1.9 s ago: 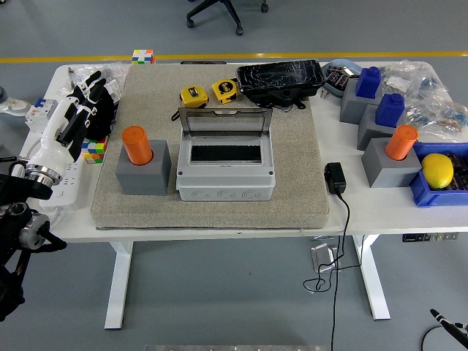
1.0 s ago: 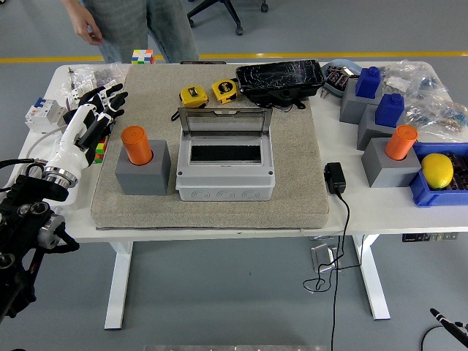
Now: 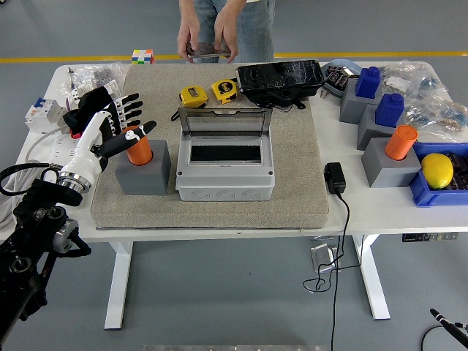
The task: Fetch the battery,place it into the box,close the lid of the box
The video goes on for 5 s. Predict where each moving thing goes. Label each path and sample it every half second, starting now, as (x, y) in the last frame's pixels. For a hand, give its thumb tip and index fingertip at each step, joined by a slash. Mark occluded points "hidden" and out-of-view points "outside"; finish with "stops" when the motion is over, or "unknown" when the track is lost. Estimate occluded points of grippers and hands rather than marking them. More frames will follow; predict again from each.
left robot hand: (155, 123)/(138, 95) (162, 123)/(151, 103) (159, 121)/(143, 100) (168, 128)/(149, 97) (173, 133)/(151, 98) (174, 134)/(153, 101) (174, 136)/(155, 106) (172, 132)/(155, 108) (171, 136)/(154, 112) (169, 139)/(152, 116) (167, 139)/(151, 123)
human hand on the left: (195, 49)/(191, 61) outside outside outside outside outside outside outside (125, 7)/(121, 15) (165, 6)/(161, 13) (184, 4)/(180, 12)
human hand on the right: (217, 49)/(229, 61) outside outside outside outside outside outside outside (241, 7)/(244, 13) (230, 57)/(232, 68) (231, 85)/(230, 100)

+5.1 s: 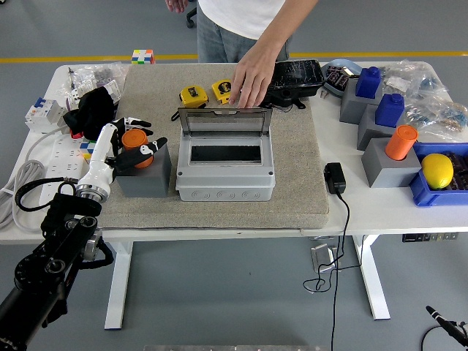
orange cylindrical battery: (137, 148) (136, 152) (137, 152) (137, 152) (137, 152) (136, 152) (133, 153) (126, 147) (119, 123) (134, 108) (179, 141)
left robot hand: (167, 139)/(151, 124) (169, 138)/(153, 126) (172, 139)/(155, 126) (173, 141)/(155, 130) (173, 142)/(153, 135) (174, 142)/(152, 138) (170, 137)/(147, 137) (161, 125)/(139, 128) (160, 106)/(136, 106) (182, 112)/(159, 101) (217, 162)/(203, 146)
right robot hand: (427, 307)/(453, 322) (427, 306)/(452, 322) (426, 305)/(452, 321) (427, 305)/(453, 321) (427, 305)/(453, 321) (427, 304)/(453, 320) (427, 303)/(453, 320) (427, 303)/(453, 320) (429, 304)/(455, 320) (434, 303)/(460, 319) (438, 302)/(463, 319)
human hand on the right: (232, 89)/(230, 105) (218, 93)/(217, 108) (182, 93)/(186, 103) (188, 95)/(179, 108) (204, 86)/(203, 97) (212, 92)/(212, 108) (221, 101)/(223, 122) (221, 102)/(223, 124) stops

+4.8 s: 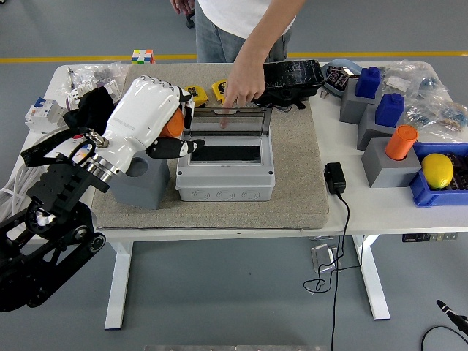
orange cylindrical battery: (164, 123) (203, 169) (219, 168) (234, 155) (236, 141) (232, 138) (228, 144) (227, 146) (228, 147) (231, 148) (233, 149)
left robot hand: (204, 143)/(188, 126) (237, 192)/(225, 176) (252, 192)/(241, 176) (263, 180)/(254, 163) (263, 165)/(254, 150) (260, 160)/(251, 144) (260, 166)/(247, 150) (260, 167)/(246, 152) (261, 169)/(247, 153) (277, 167)/(252, 155) (285, 166)/(255, 155)
human hand on the left: (192, 7)/(189, 15) (192, 7)/(189, 15) (191, 7)/(186, 15) (192, 7)/(187, 15) (192, 8)/(187, 16) (192, 9)/(187, 17) (181, 5)/(177, 13) outside outside outside outside

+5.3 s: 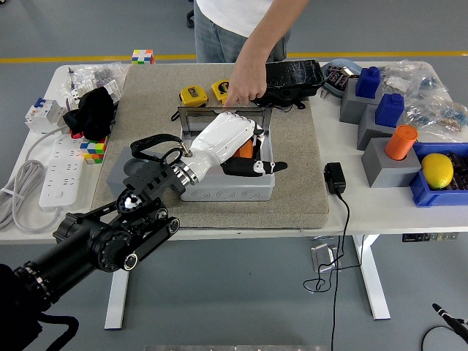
orange cylindrical battery: (235, 149) (235, 151) (233, 152) (215, 155) (210, 157) (211, 159) (211, 159) (211, 159) (211, 159) (211, 159) hidden
tinted transparent box lid: (225, 121) (225, 121) (225, 120) (225, 121) (225, 121) (225, 121) (225, 121) (225, 121) (225, 125) (226, 137) (226, 146)
left robot hand: (287, 165)/(257, 154) (287, 172)/(257, 161) (286, 157)/(263, 138) (295, 142)/(281, 95) (291, 125)/(279, 56) (270, 114)/(255, 61) (252, 119)/(235, 83) (250, 132)/(233, 102) (252, 144)/(236, 113) (257, 168)/(242, 137) (263, 194)/(250, 166)
human hand on the right: (225, 102)/(223, 127) (225, 102)/(223, 127) (226, 102)/(224, 127) (227, 102)/(224, 126) (224, 102)/(228, 118) (214, 91)/(224, 96) (197, 62)/(204, 67) (222, 99)/(227, 123) (216, 97)/(222, 121) (217, 97)/(224, 125) (218, 98)/(224, 126)

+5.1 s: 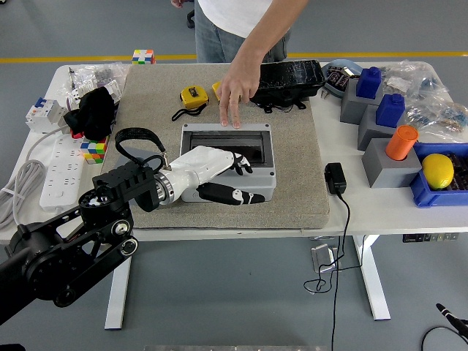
left robot hand: (265, 199)/(252, 172) (268, 137)/(252, 88) (202, 79)/(182, 22) (141, 78)/(111, 28) (118, 95)/(87, 53) (120, 91)/(91, 48) (124, 87)/(97, 46) (126, 86)/(102, 46) (120, 82)/(96, 44) (119, 82)/(95, 45) (118, 85)/(94, 49)
human hand on the left: (185, 1)/(180, 7) outside (114, 16)/(105, 28) outside outside outside outside outside outside outside outside

